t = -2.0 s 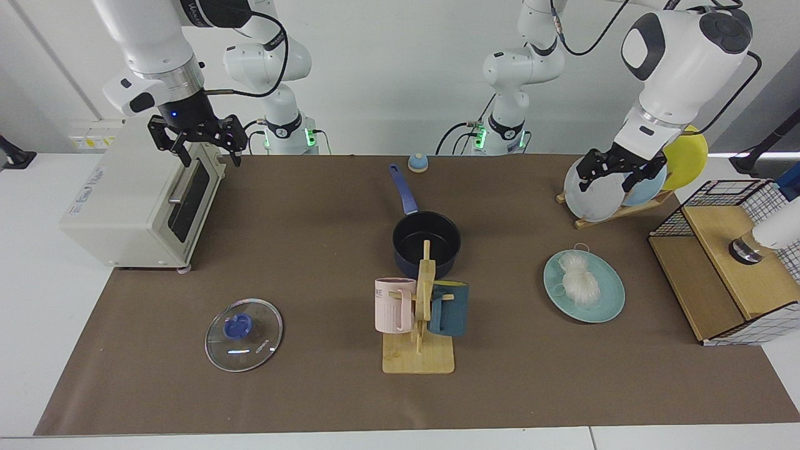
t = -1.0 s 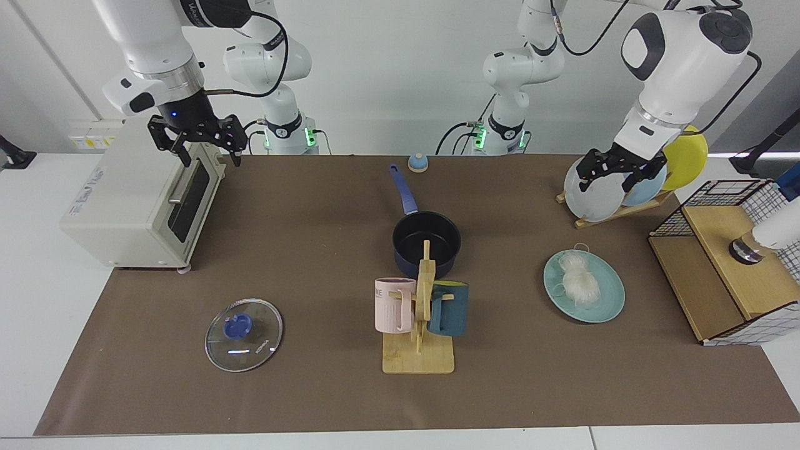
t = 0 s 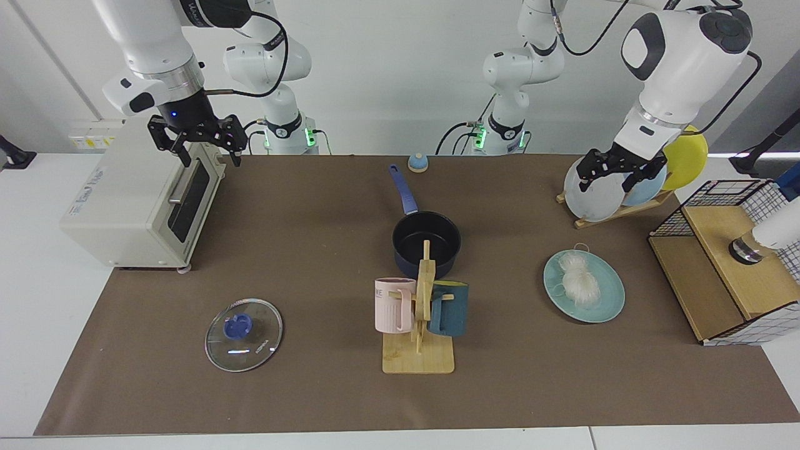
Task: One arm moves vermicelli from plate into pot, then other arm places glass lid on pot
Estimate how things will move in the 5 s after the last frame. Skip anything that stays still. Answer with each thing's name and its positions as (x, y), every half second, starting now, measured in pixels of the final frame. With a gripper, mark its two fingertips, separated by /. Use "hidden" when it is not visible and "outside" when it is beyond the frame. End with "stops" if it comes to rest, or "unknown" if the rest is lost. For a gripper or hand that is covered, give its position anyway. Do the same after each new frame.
white vermicelli bundle: (580, 279) (580, 279) (580, 279) (580, 279) (580, 275) (581, 269) (582, 261) (555, 241) (485, 226) (435, 228) (423, 232)
robot's left gripper: (585, 189)/(624, 189) (590, 212)/(628, 211) (589, 270)/(623, 266) (578, 299)/(609, 293) (573, 301)/(598, 296) (590, 285)/(597, 284) (593, 270)/(599, 268) (568, 248)/(573, 247) (486, 222)/(491, 220) (441, 232)/(446, 230) (425, 232)/(429, 231)
robot's right gripper: (191, 165)/(237, 164) (191, 165)/(237, 164) (194, 164)/(240, 163) (179, 162)/(225, 163) (175, 237)/(221, 239) (187, 289)/(231, 291) (200, 313)/(242, 314) (215, 338)/(256, 333) stops

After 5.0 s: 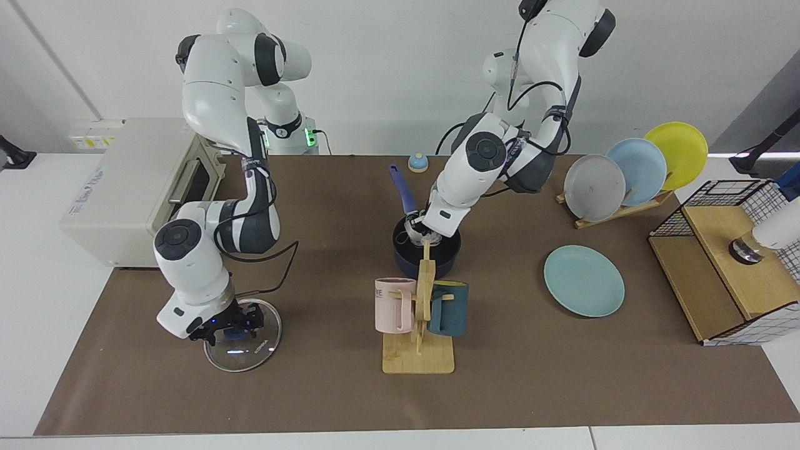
glass lid with blue knob: (242, 335) (238, 334) (236, 330) (243, 313) (310, 266) (353, 232) (389, 224) (418, 226) (431, 226) (424, 233) (424, 235)
robot's left gripper: (424, 233)/(429, 232) (463, 250)/(484, 244) (540, 220)/(581, 218) (594, 201)/(635, 200) (575, 188)/(613, 188) (572, 183)/(610, 184) (582, 183)/(620, 182) (577, 181)/(615, 181) (581, 181)/(619, 181) stops
robot's right gripper: (216, 342)/(253, 335) (220, 338)/(248, 333) (220, 336)/(247, 331) (212, 315)/(241, 311) (291, 263)/(319, 264) (337, 226)/(364, 229) (373, 214)/(399, 216) (407, 224)/(432, 224) (419, 222)/(443, 221) (412, 231)/(435, 228) (413, 233)/(437, 230)

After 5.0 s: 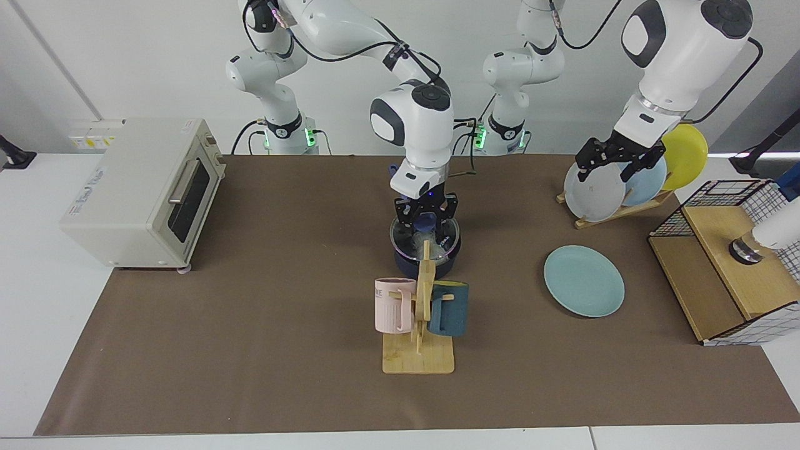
robot's right gripper: (413, 233)/(437, 230) (419, 240)/(443, 237) (419, 240)/(443, 237) (415, 236)/(438, 233) (414, 235)/(437, 233) (412, 234)/(439, 232) (406, 229)/(441, 227) (345, 207)/(389, 209) (225, 211)/(272, 218) (158, 213)/(202, 222) (179, 185)/(221, 191)

